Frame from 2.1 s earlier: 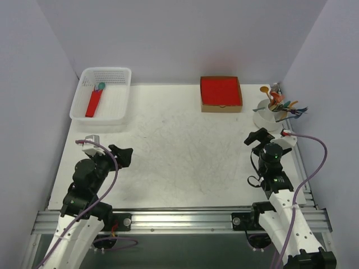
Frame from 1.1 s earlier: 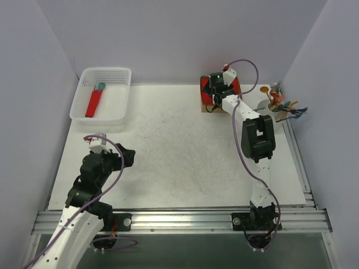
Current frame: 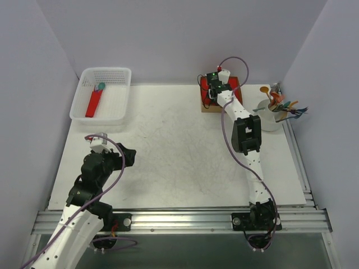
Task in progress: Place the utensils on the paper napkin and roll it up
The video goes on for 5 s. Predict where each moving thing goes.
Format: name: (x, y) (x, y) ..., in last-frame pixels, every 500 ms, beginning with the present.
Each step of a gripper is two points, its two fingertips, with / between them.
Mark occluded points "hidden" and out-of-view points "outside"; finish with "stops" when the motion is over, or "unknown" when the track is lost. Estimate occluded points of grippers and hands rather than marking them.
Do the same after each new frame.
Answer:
red paper napkin: (221, 92) (221, 92) (221, 92) (220, 91) (220, 92) (220, 92) (220, 92) (219, 92) (218, 91) (210, 97) (197, 124)
right gripper: (208, 96)/(219, 98) (212, 97)/(218, 98) (214, 94)/(218, 96) (215, 91)/(219, 92) (214, 95)/(223, 96) (214, 97)/(224, 98) (217, 97)/(222, 98) (217, 96)/(221, 97) (217, 94)/(220, 95) (211, 99)/(214, 100) (201, 127)/(204, 128)

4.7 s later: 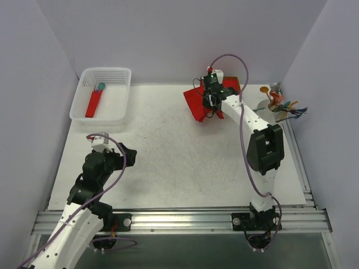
red paper napkin: (205, 103) (193, 134) (188, 154) (187, 161) stops
left gripper: (119, 143)/(136, 151) (120, 143)/(137, 151) (128, 144)/(143, 154) (149, 144)/(157, 158) (160, 148)/(163, 157) (159, 152)/(162, 156) (159, 154)/(161, 157) (160, 154)/(162, 157) (160, 155)/(162, 157) (163, 149)/(165, 152) (164, 141)/(168, 143)
right gripper: (206, 105)/(210, 106) (198, 137)/(200, 139) (196, 151)/(199, 154) (206, 158)/(208, 161) (211, 162)/(214, 165) (211, 161)/(213, 164) (211, 159)/(213, 161) (210, 158)/(213, 160) (210, 158)/(213, 160) (204, 170)/(207, 173) (202, 164)/(204, 167)

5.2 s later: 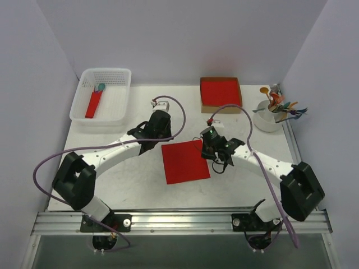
red paper napkin: (186, 161) (186, 161) (186, 161) (186, 159) (187, 157) (188, 156) (188, 154) (188, 153) (180, 159) (173, 163) (171, 163)
left gripper: (164, 138)/(169, 139) (168, 175)/(171, 177) (169, 178)/(172, 180) (165, 171)/(168, 174) (162, 165)/(165, 167) (164, 153)/(167, 156) (165, 149)/(168, 150) (165, 148)/(168, 150) (165, 143)/(168, 145) (166, 138)/(170, 139) (161, 136)/(166, 137)
right gripper: (203, 155)/(205, 157) (201, 144)/(204, 145) (198, 141)/(201, 143) (203, 143)/(206, 145) (207, 148)/(210, 150) (201, 171)/(204, 173) (210, 159)/(212, 161) (211, 156)/(213, 158) (193, 174)/(195, 176) (179, 184)/(182, 186) (178, 178)/(181, 180)

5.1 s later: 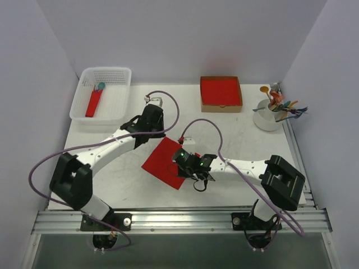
red paper napkin: (171, 163) (171, 163) (171, 163) (178, 156) (186, 150) (191, 147) stops
left gripper: (158, 136)/(163, 137) (146, 165)/(149, 168) (146, 166)/(149, 169) (154, 158)/(157, 161) (162, 150)/(165, 152) (166, 141)/(169, 144) (159, 132)/(165, 134) (149, 128)/(159, 125) stops
right gripper: (179, 174)/(182, 177) (192, 154)/(195, 157) (192, 155)/(195, 157) (201, 150)/(204, 152) (210, 147)/(213, 149) (225, 134)/(228, 137) (241, 114)/(248, 118) (242, 112)/(251, 116) (238, 111)/(248, 113) (235, 110)/(247, 111) (235, 109)/(246, 110)

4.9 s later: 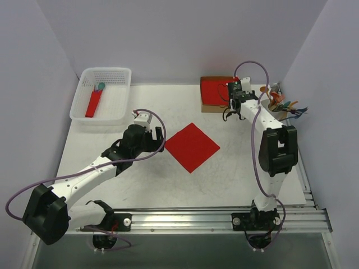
teal plastic knife: hidden hidden hidden hidden hidden hidden (201, 129) (196, 135) (195, 137) (194, 137) (192, 138)
left gripper: (148, 130)/(159, 127) (148, 130)/(159, 127) (149, 130)/(159, 128) (149, 130)/(159, 128) (153, 129)/(163, 131) (168, 127)/(177, 139) (182, 126)/(188, 145) (188, 132)/(192, 146) (189, 135)/(190, 139) stops
right gripper: (235, 109)/(247, 110) (236, 109)/(244, 110) (238, 108)/(242, 109) (238, 105)/(241, 106) (233, 104)/(236, 105) (218, 116)/(220, 118) (204, 127)/(206, 130) (202, 133)/(203, 135) (201, 134)/(203, 137) (201, 133)/(206, 136) (200, 131)/(210, 133)

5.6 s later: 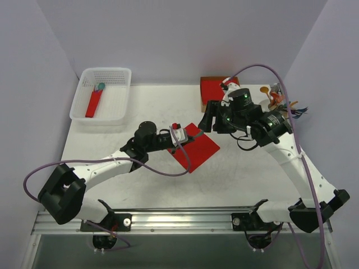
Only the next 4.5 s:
left gripper: (192, 137)/(193, 140) (192, 137)/(192, 141) (188, 141)/(189, 144) (190, 141)/(192, 142) (190, 143)/(192, 144) (189, 143)/(192, 144) (190, 143)/(192, 143) stops
right gripper: (199, 128)/(214, 131) (226, 123)/(236, 131) (228, 133)/(233, 139) (225, 132)/(230, 139) (228, 131)/(234, 138) stops

